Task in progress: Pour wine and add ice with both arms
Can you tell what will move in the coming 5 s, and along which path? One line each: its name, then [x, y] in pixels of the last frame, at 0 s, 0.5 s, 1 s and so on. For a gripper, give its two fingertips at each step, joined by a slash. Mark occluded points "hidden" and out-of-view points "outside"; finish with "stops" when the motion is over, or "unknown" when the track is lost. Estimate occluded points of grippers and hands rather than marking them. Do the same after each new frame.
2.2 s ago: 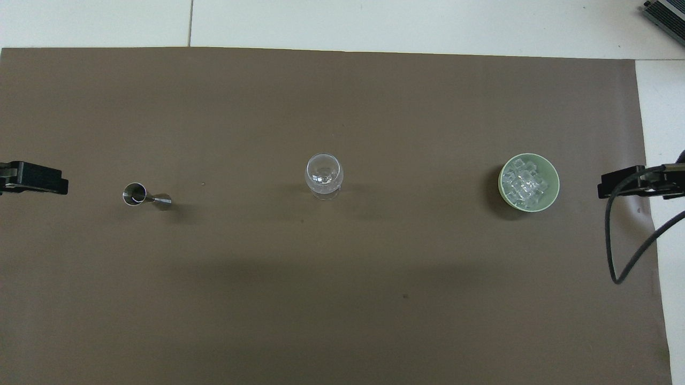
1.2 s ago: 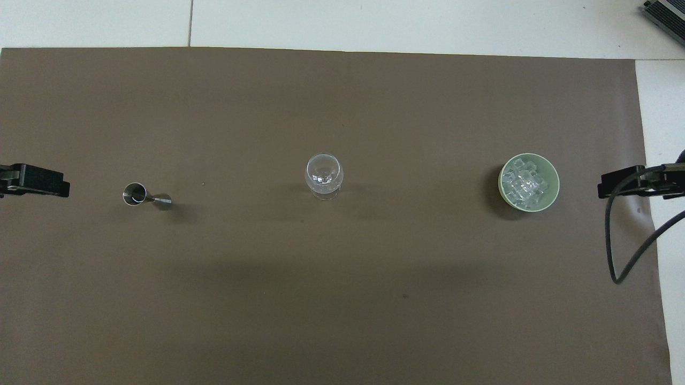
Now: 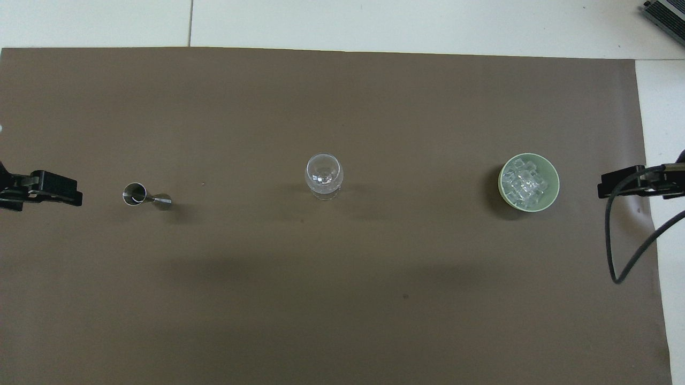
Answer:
robot's left gripper: [76, 199]/[20, 204] [80, 193]/[30, 210] [84, 183]/[44, 216] [86, 172]/[62, 215] [84, 168]/[69, 213] [81, 164]/[75, 210] [80, 164]/[83, 209] [84, 172]/[92, 213] [94, 182]/[106, 221] [106, 190]/[119, 226] [118, 199]/[134, 233]

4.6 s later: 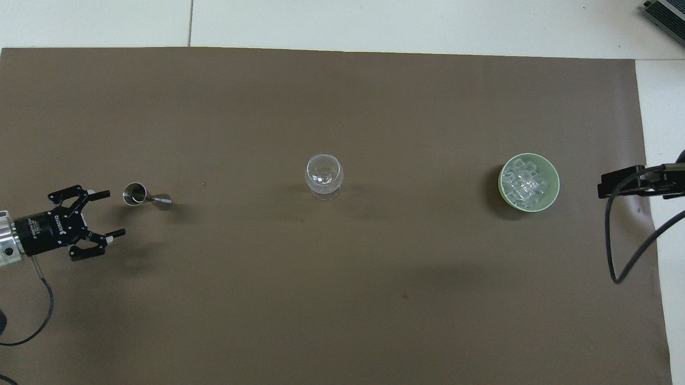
steel jigger: [147, 197] [147, 197] [147, 197] [147, 197] [147, 197] [147, 197] [146, 197] [145, 194] [148, 188] [160, 169] [172, 149]
robot's left gripper: [109, 193]/[123, 228] [119, 197]/[137, 230] [126, 193]/[146, 225] [138, 184]/[162, 214] [141, 182]/[165, 211] [148, 183]/[163, 201] [154, 188]/[160, 194] [151, 186]/[157, 192] [157, 180]/[162, 187] [168, 161]/[174, 168] [176, 142]/[182, 149]

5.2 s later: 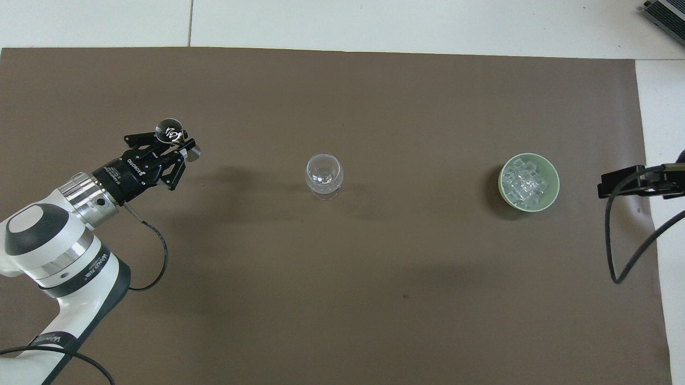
steel jigger: [178, 140] [208, 128] [244, 128] [280, 146] [290, 154] [293, 155] [299, 155] [299, 156] [299, 155] [298, 152] [296, 150]
robot's left gripper: [186, 132]/[192, 139] [213, 121]/[221, 128] [250, 120]/[257, 128] [282, 137]/[289, 146] [290, 144]/[297, 152] [292, 142]/[298, 151] [297, 140]/[303, 149] [295, 142]/[300, 151] [295, 139]/[299, 148] [292, 134]/[296, 144] [292, 134]/[295, 143]

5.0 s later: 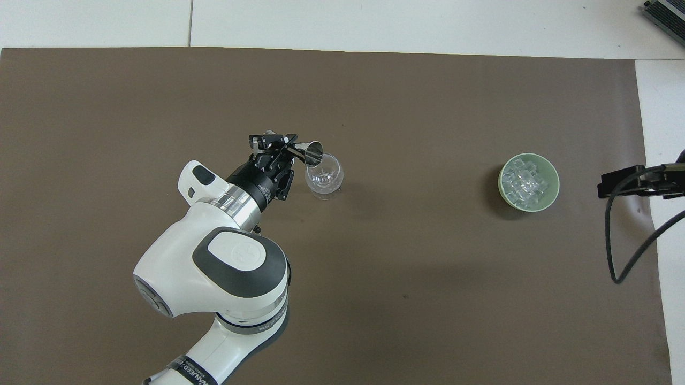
robot's right gripper: [664, 191]/[603, 191] [664, 191]/[603, 191] [664, 191]/[603, 191] [664, 191]/[603, 191] [664, 191]/[603, 191] [664, 191]/[603, 191] [664, 191]/[603, 191] [664, 191]/[603, 191] [656, 191]/[596, 191] [632, 183]/[576, 183] [608, 174]/[558, 174]

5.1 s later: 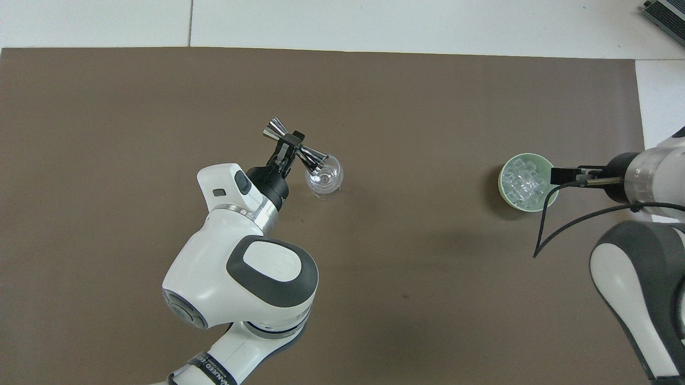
steel jigger: [296, 145] [296, 145] [294, 146] [286, 148] [267, 147] [258, 142] [233, 140] [206, 140] [188, 146] [173, 153] [163, 158]
robot's left gripper: [299, 132]/[296, 139] [299, 132]/[296, 139] [298, 132]/[296, 139] [288, 135]/[287, 143] [260, 130]/[265, 139] [253, 130]/[261, 138] [228, 129]/[237, 136] [208, 131]/[217, 138] [192, 138]/[201, 144] [177, 145]/[185, 152] [169, 150]/[177, 156]
robot's right gripper: [603, 173]/[554, 173] [568, 170]/[525, 170] [559, 173]/[519, 172] [548, 179]/[510, 178] [534, 184]/[515, 184] [531, 185]/[519, 185] [544, 179]/[531, 179] [527, 163]/[513, 164] [448, 169]/[434, 164] [377, 169]/[366, 160] [352, 169]/[342, 159]

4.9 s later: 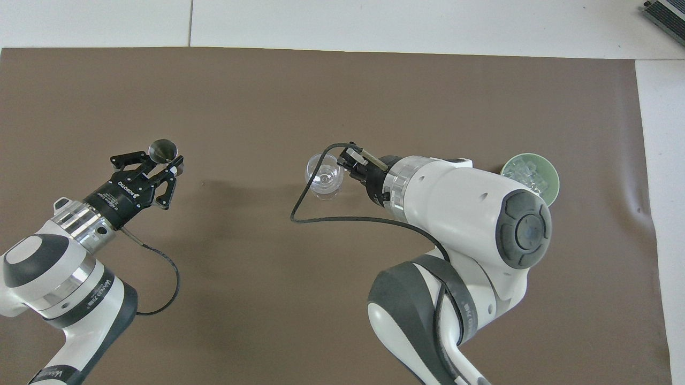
steel jigger: [167, 156] [152, 163] [142, 176] [136, 184] [138, 187] [144, 190] [143, 189] [146, 184] [152, 184] stops
robot's left gripper: [171, 149]/[179, 155] [159, 154]/[167, 160] [149, 167]/[156, 172] [143, 176]/[150, 182] [146, 180]/[153, 185] [153, 182]/[159, 188] [152, 181]/[158, 187] [155, 175]/[161, 181] [160, 175]/[166, 180] [161, 175]/[170, 182] [149, 171]/[173, 192]
robot's right gripper: [353, 170]/[342, 160] [342, 176]/[331, 167] [333, 178]/[322, 169] [334, 179]/[321, 168] [347, 188]/[313, 160] [362, 186]/[326, 165] [445, 187]/[403, 178] [530, 167]/[478, 166] [572, 176]/[517, 179] [577, 175]/[523, 178] [582, 172]/[527, 177]

